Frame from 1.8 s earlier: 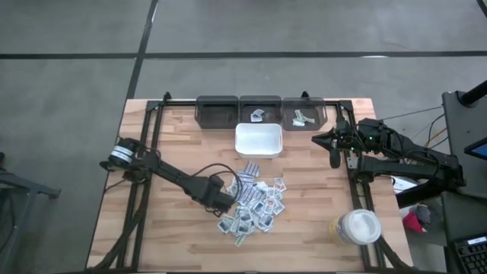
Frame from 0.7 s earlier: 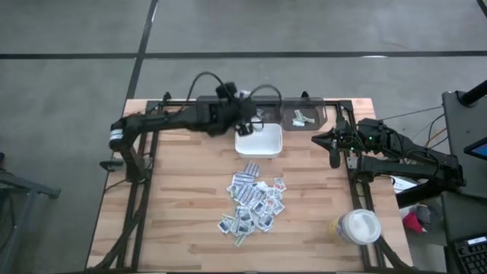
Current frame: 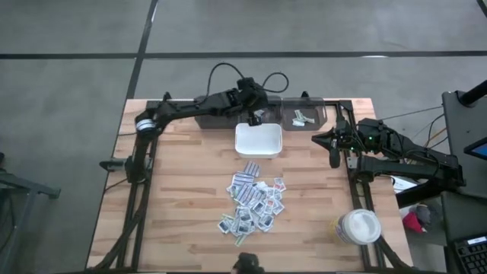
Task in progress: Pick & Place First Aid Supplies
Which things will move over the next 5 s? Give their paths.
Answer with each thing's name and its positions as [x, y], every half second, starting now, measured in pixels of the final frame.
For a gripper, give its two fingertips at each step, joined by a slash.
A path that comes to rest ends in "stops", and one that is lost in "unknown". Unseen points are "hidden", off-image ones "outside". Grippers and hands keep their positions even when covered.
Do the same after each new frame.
robot's left gripper: [259, 97]/[259, 97] [262, 106]/[262, 106] [260, 111]/[260, 111] [260, 109]/[260, 112] [249, 106]/[252, 111] [244, 148]/[247, 153] [233, 187]/[237, 192] [233, 207]/[236, 212] [228, 216]/[231, 221] [237, 219]/[240, 224] [235, 220]/[238, 224]

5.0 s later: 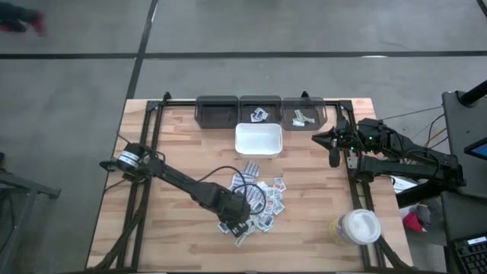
robot's left gripper: [235, 220]/[238, 224] [236, 219]/[239, 224] [238, 223]/[241, 226] [240, 223]/[240, 224] [238, 218]/[238, 218] [230, 209]/[230, 209] [223, 207]/[223, 207] [222, 207]/[222, 207] [226, 208]/[226, 208] [228, 210]/[228, 210] [228, 208]/[230, 211]

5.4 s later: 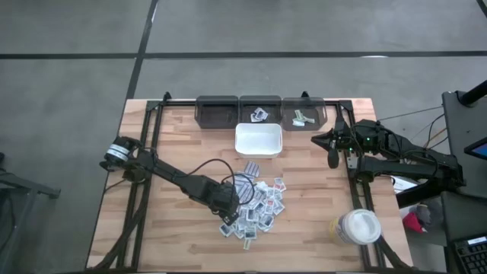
robot's left gripper: [227, 208]/[230, 211] [225, 206]/[228, 209] [229, 206]/[231, 209] [228, 208]/[231, 210] [229, 209]/[230, 209] [228, 205]/[228, 205] [232, 200]/[232, 200] [233, 199]/[233, 199] [233, 199]/[233, 199] [226, 197]/[230, 202] [226, 195]/[230, 200]

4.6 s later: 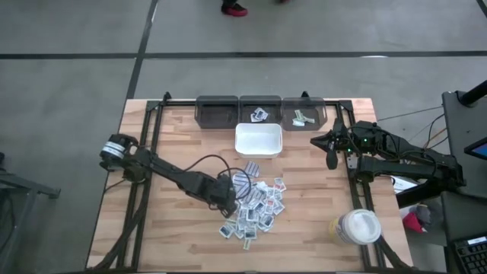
robot's left gripper: [226, 197]/[230, 201] [226, 195]/[230, 200] [225, 198]/[229, 202] [227, 199]/[227, 199] [226, 196]/[226, 196] [225, 196]/[225, 196] [224, 199]/[228, 203] [219, 197]/[224, 201] [219, 197]/[221, 199] [216, 195]/[216, 195] [207, 186]/[207, 186]

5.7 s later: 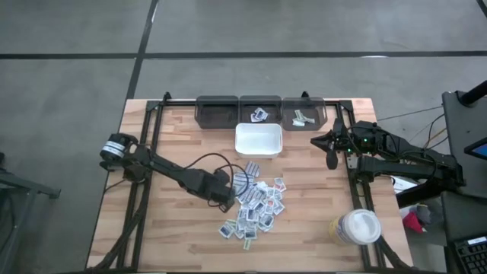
robot's left gripper: [223, 192]/[223, 192] [220, 188]/[226, 193] [218, 188]/[225, 192] [216, 191]/[221, 194] [216, 194]/[219, 196] [225, 196]/[225, 196] [232, 202]/[232, 202] [227, 206]/[227, 206] stops

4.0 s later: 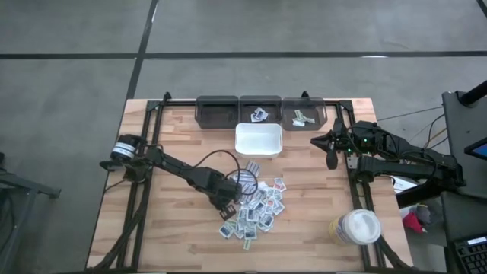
robot's left gripper: [226, 206]/[227, 206] [227, 205]/[229, 208] [228, 205]/[229, 206] [231, 205]/[231, 205] [229, 209]/[230, 210] [229, 213]/[230, 214] [241, 210]/[241, 210] [261, 159]/[261, 159] [247, 101]/[247, 101] [255, 100]/[255, 100] [253, 115]/[253, 115]

